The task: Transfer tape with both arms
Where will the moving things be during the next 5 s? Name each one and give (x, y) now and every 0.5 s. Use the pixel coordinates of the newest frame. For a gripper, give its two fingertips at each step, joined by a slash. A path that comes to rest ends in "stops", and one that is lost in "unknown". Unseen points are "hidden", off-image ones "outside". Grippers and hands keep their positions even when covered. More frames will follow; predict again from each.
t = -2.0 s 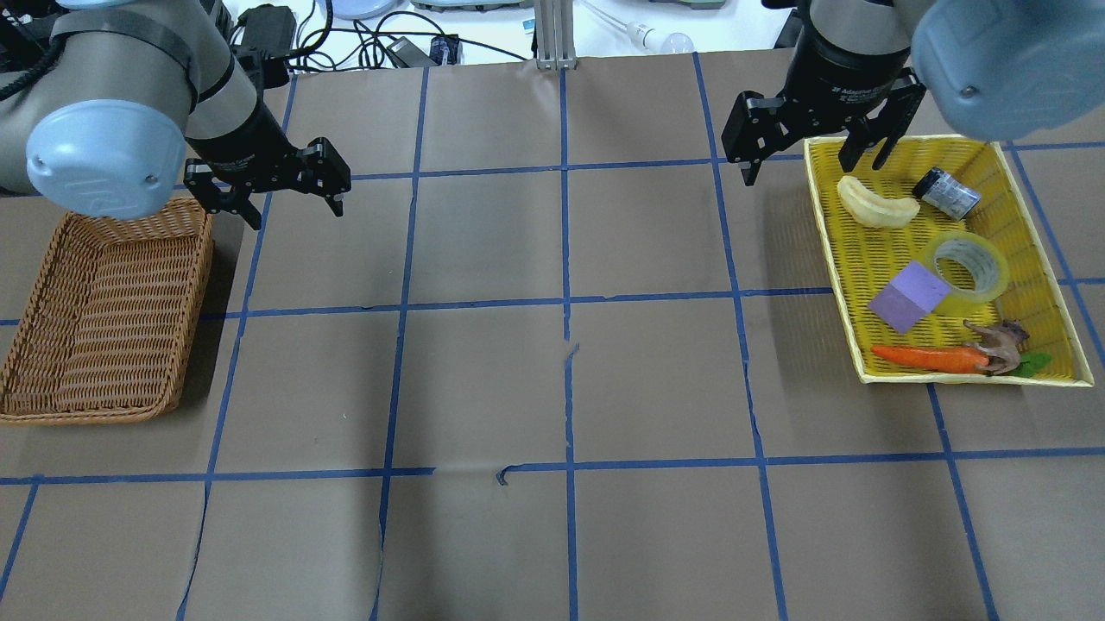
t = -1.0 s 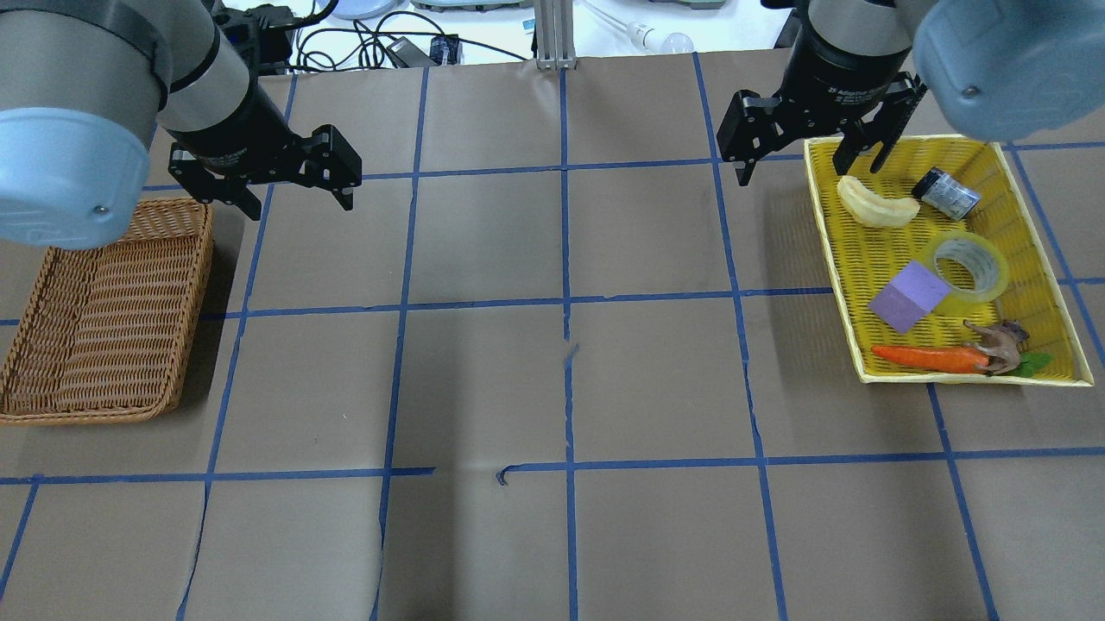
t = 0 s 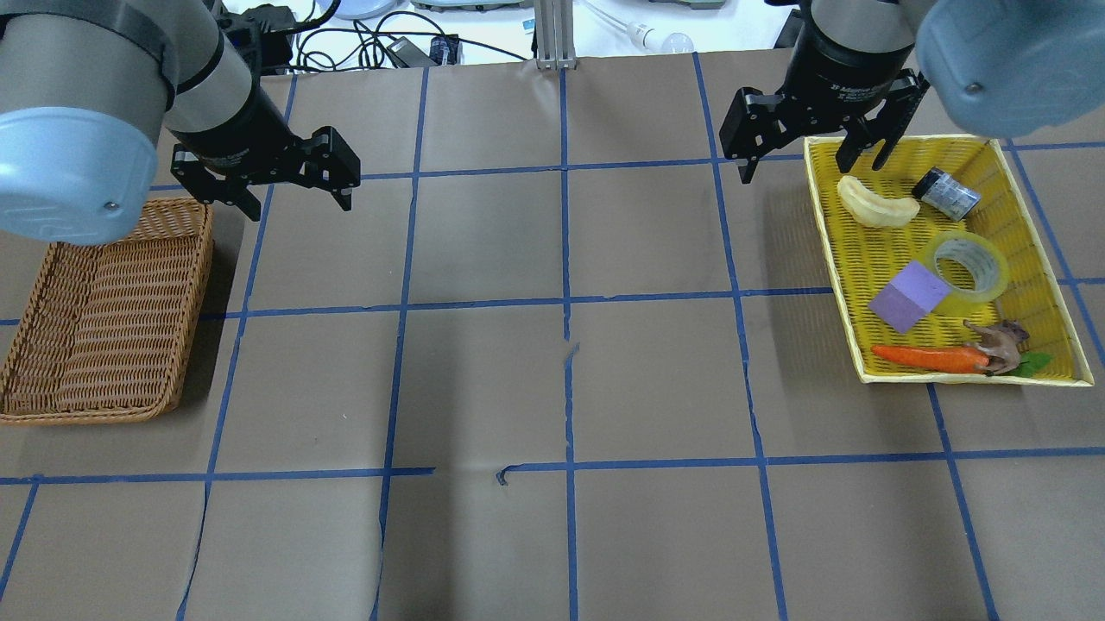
yellow tape roll: (965, 271) (965, 271) (965, 271) (965, 271) (965, 271) (965, 271) (965, 271) (965, 271) (961, 276) (956, 253) (952, 203)
robot's right gripper: (747, 175)/(837, 166) (747, 176)/(836, 167) (748, 176)/(837, 167) (748, 176)/(838, 167) (766, 168)/(855, 161) (857, 163)/(936, 152) (930, 185)/(988, 162) (966, 226)/(1008, 196) (959, 260)/(985, 240) (971, 252)/(980, 245) (987, 191)/(997, 184)

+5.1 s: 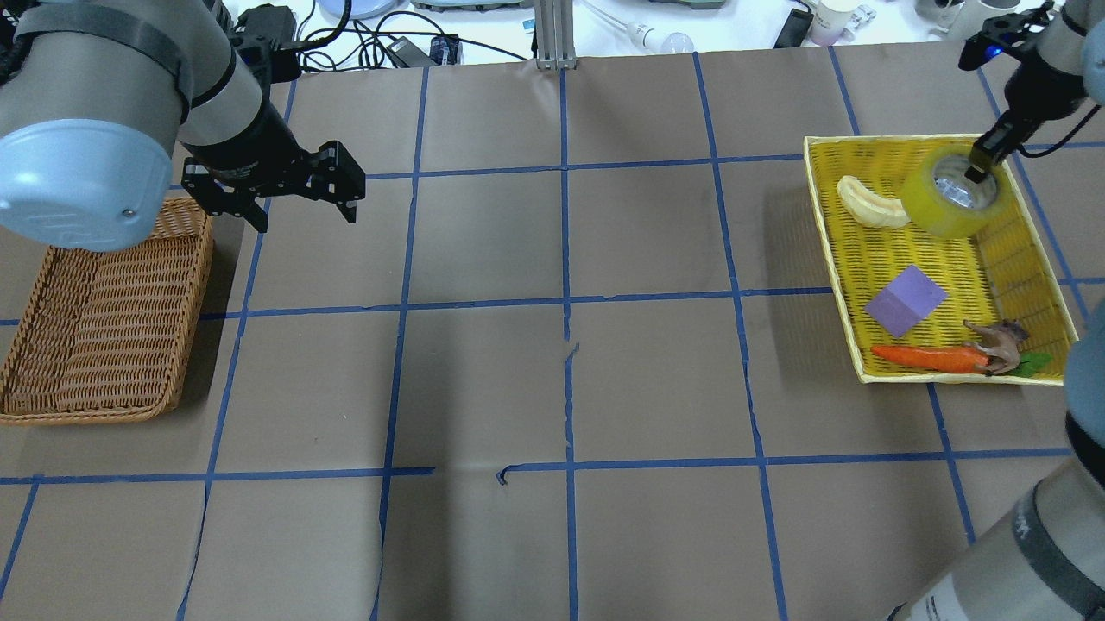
yellow tape roll: (951, 193) (833, 162) (687, 164) (593, 173) (558, 202) stops
robot's left gripper: (269, 225)/(349, 215) (268, 225)/(349, 215) (268, 225)/(349, 215) (270, 225)/(350, 215) (273, 222)/(352, 212) (275, 224)/(354, 214) (284, 216)/(360, 206) (330, 163)/(398, 153) (434, 174)/(493, 161) (487, 201)/(541, 189) (509, 209)/(553, 199)
robot's right gripper: (975, 177)/(984, 170) (852, 146)/(864, 140) (714, 153)/(727, 149) (613, 162)/(626, 159) (582, 192)/(595, 189) (568, 178)/(609, 168) (580, 134)/(649, 118) (692, 179)/(775, 161) (743, 202)/(830, 186) (750, 166)/(841, 149) (751, 158)/(842, 141)

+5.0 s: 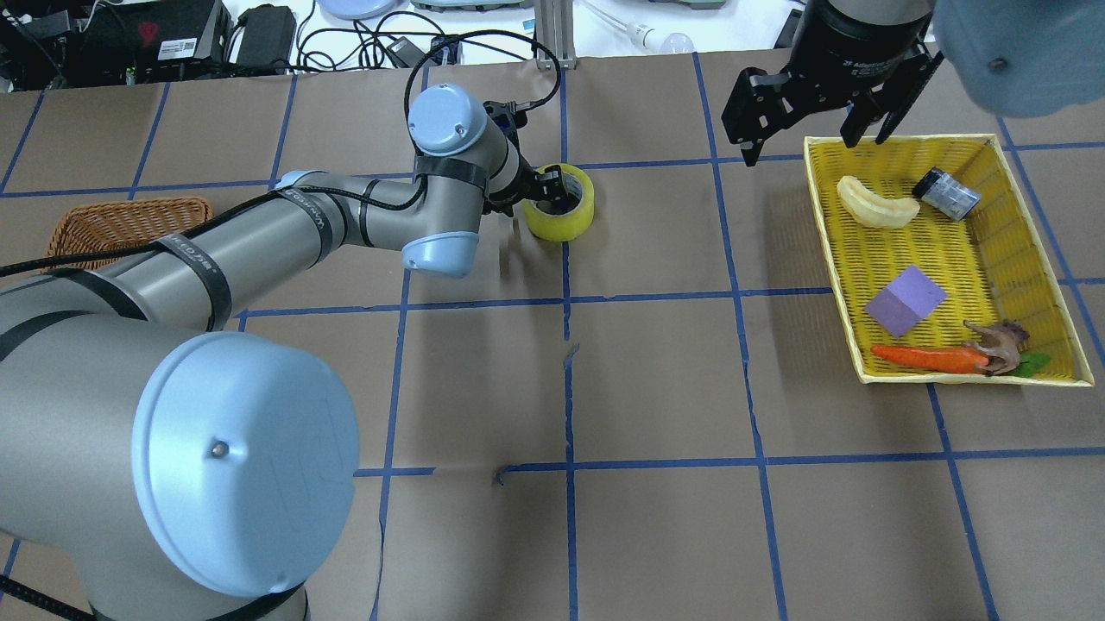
yellow tape roll: (558, 202) (559, 193) (419, 173) (258, 152) (116, 201) (79, 297) (104, 309) (113, 310) (122, 312) stops
robot's left gripper: (508, 208)/(553, 197) (524, 202)/(537, 199) (438, 148)/(453, 147) (230, 123)/(246, 124) (74, 203)/(89, 204) (42, 310)/(56, 311) (67, 313)/(81, 312) (75, 303)/(99, 302) (35, 265)/(103, 256) (90, 185)/(170, 176) (224, 164)/(305, 168)

